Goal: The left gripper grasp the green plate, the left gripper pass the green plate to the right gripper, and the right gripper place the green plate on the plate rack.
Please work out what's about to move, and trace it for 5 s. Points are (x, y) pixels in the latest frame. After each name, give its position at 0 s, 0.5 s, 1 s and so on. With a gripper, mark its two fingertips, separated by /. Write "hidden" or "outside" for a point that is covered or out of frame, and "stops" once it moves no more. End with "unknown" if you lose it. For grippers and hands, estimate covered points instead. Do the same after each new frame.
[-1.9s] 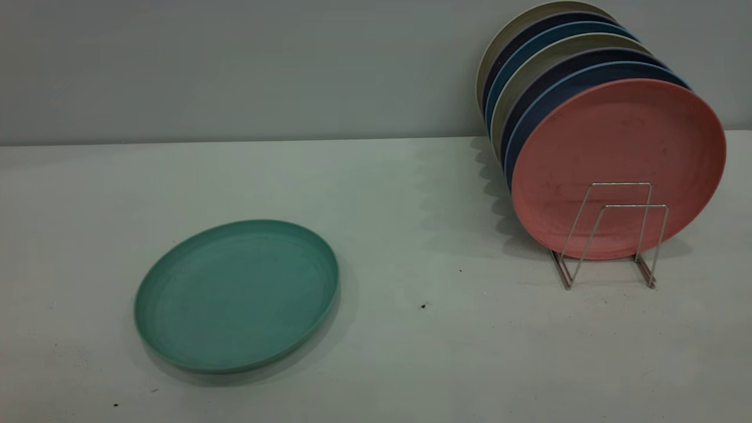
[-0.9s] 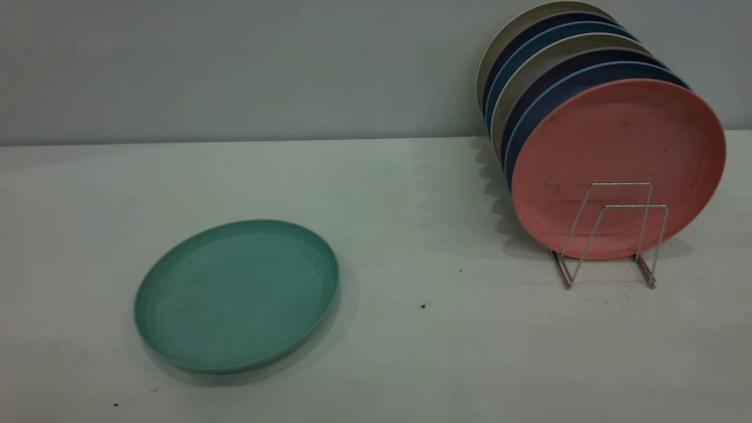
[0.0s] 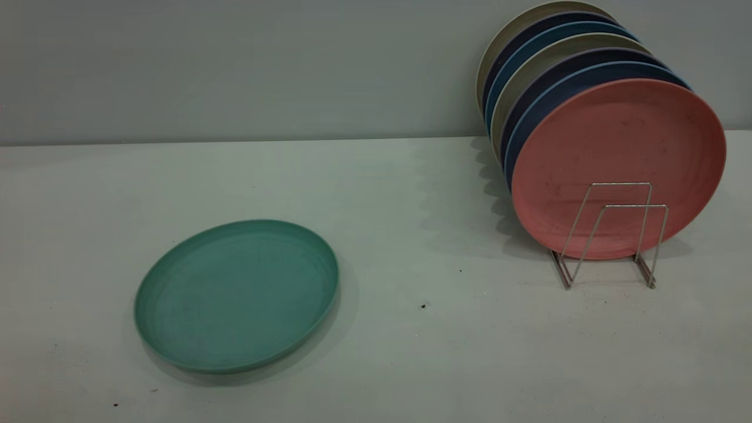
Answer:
green plate: (237, 295) (237, 295) (237, 295) (237, 295) (237, 295) (237, 295) (237, 295) (237, 295) (242, 294) (250, 299) (272, 212)
robot's left gripper: outside outside outside outside (39, 238)/(84, 220) (59, 277)/(99, 256) (97, 325)/(133, 303) (140, 337)/(169, 312) (157, 343)/(176, 326) (165, 330)/(166, 329) (186, 233)/(187, 232)
robot's right gripper: outside outside outside outside outside (678, 93)/(705, 96) (655, 86)/(682, 90) (655, 86)/(682, 90) (655, 86)/(682, 90) (641, 83)/(667, 92) (563, 122)/(584, 135)

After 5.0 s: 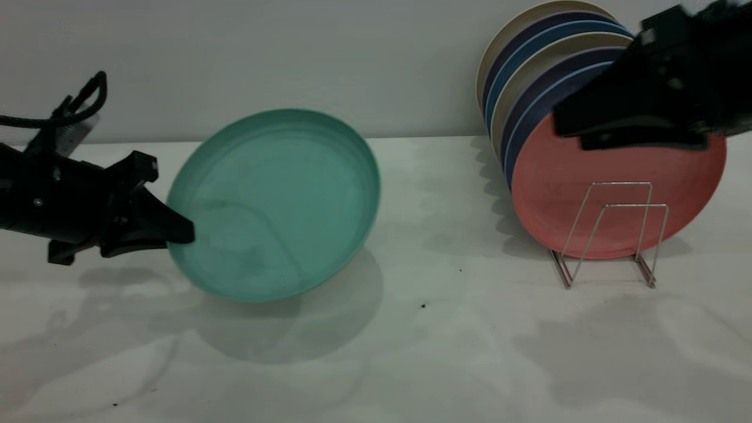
green plate: (274, 204) (354, 229) (376, 245) (400, 231) (414, 224) (431, 222) (513, 200) (595, 178) (642, 115) (654, 85) (648, 115)
robot's left gripper: (189, 233)/(190, 232) (267, 250)/(268, 249) (288, 261)/(289, 260) (302, 253)/(303, 252) (311, 246)/(313, 245) (310, 245)/(335, 203) (162, 263)/(186, 224) (31, 300)/(79, 281) (20, 300)/(70, 283) (20, 295)/(70, 278) (20, 294)/(70, 278)
robot's right gripper: (554, 123)/(575, 137) (467, 194)/(486, 202) (486, 206)/(506, 211) (487, 206)/(507, 211) (499, 207)/(503, 209) (502, 209)/(505, 210) (557, 163)/(560, 162) (634, 115)/(634, 111) (680, 4)/(680, 1) outside (680, 17)/(680, 14)

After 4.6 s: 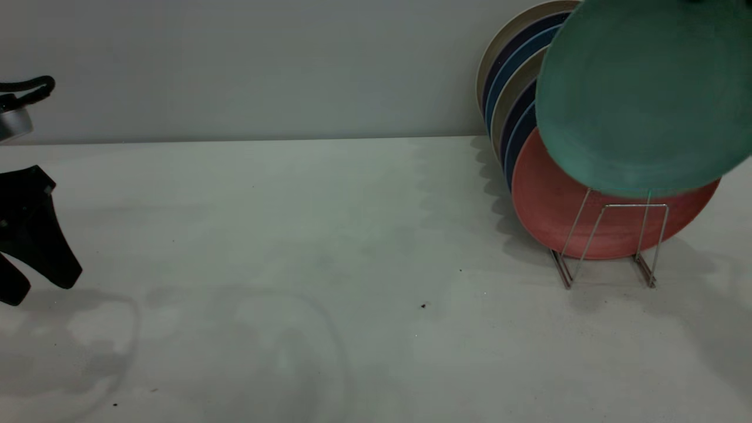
green plate: (654, 82) (645, 127) (636, 172) (632, 190) stops
robot's left gripper: (20, 294)/(70, 278) (20, 294)/(70, 278) (20, 292)/(71, 275) (7, 284)/(59, 270) outside outside outside outside outside outside outside
robot's right gripper: outside (676, 30)/(676, 26) (672, 81)/(670, 63) (649, 81)/(662, 56) outside outside outside outside outside outside outside

